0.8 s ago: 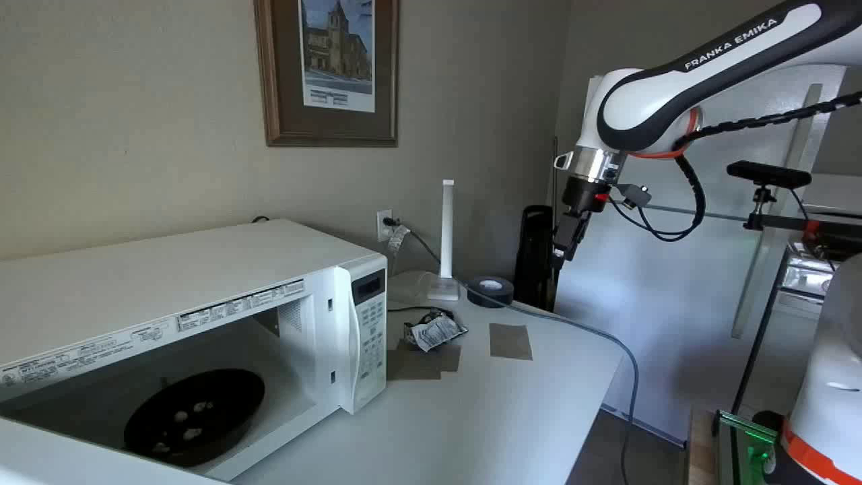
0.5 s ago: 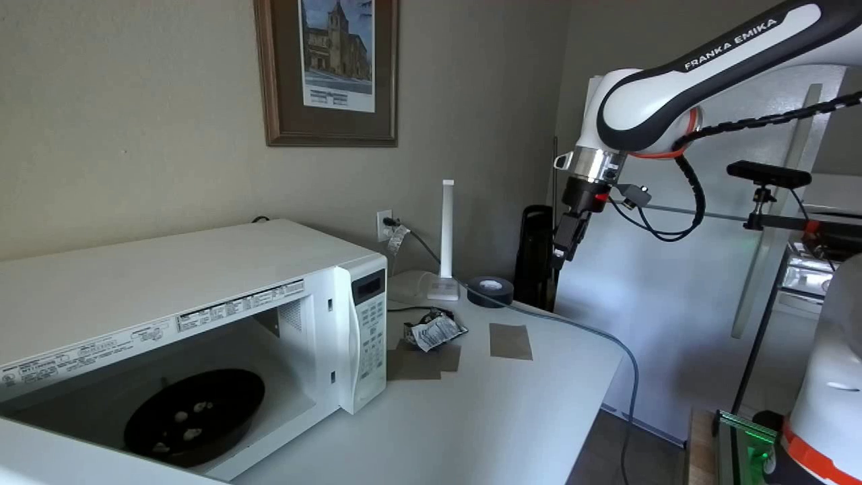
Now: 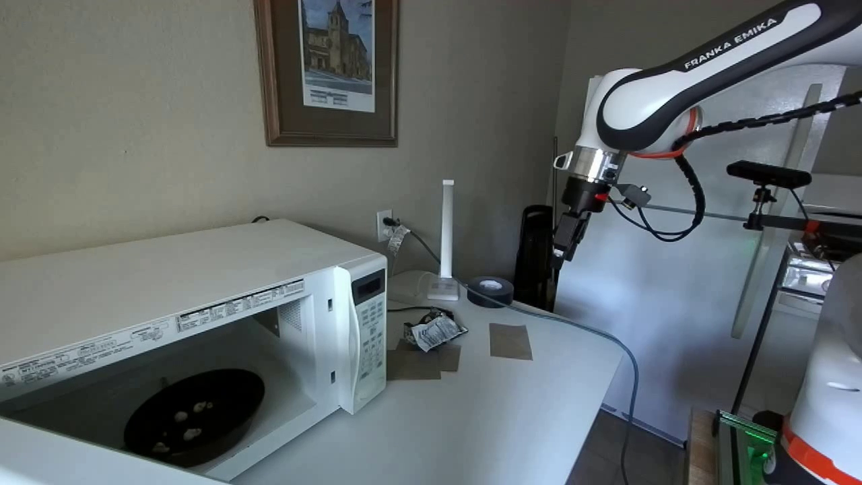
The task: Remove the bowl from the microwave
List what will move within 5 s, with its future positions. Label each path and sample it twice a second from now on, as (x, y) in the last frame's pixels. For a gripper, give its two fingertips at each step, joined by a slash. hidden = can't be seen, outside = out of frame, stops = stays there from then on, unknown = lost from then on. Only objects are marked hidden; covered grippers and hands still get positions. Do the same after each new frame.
gripper: (565, 261)/(556, 270) (540, 302)/(531, 308) (500, 342)/(478, 350) (482, 345)/(454, 354) (458, 333)/(422, 333) (416, 382)/(364, 376) (372, 416)/(312, 406) (328, 425)/(268, 416) (327, 425)/(269, 414) (309, 436)/(253, 424) (282, 433)/(226, 420)

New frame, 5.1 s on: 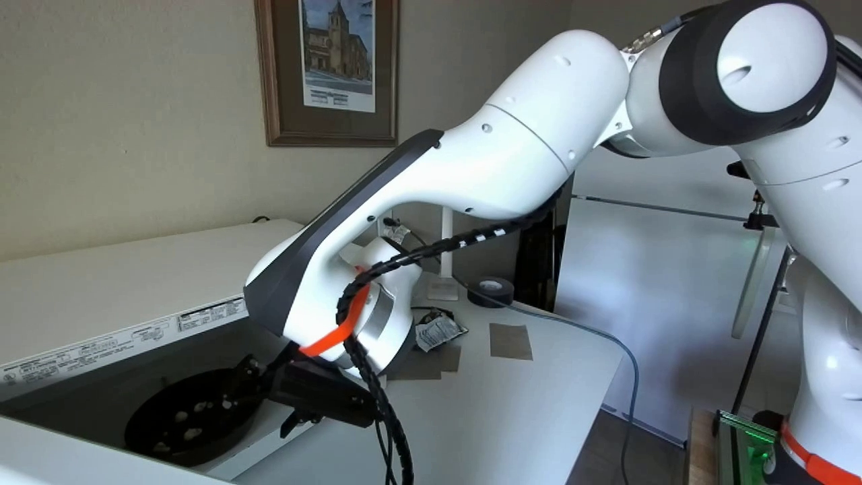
black bowl with popcorn: (194, 418) (193, 418) (178, 431) (180, 430) (203, 424) (232, 426) (262, 429) (301, 432) (366, 429) (421, 429) (432, 441)
gripper: (280, 431)/(224, 419) (255, 429)/(229, 423) (243, 426)/(239, 425) (246, 421)/(242, 420) (263, 410)/(259, 409) (287, 405)/(283, 404) (310, 405)/(306, 404) (360, 406)/(356, 405) (425, 404)/(422, 403) (463, 405)/(461, 405) (482, 413)/(475, 412)

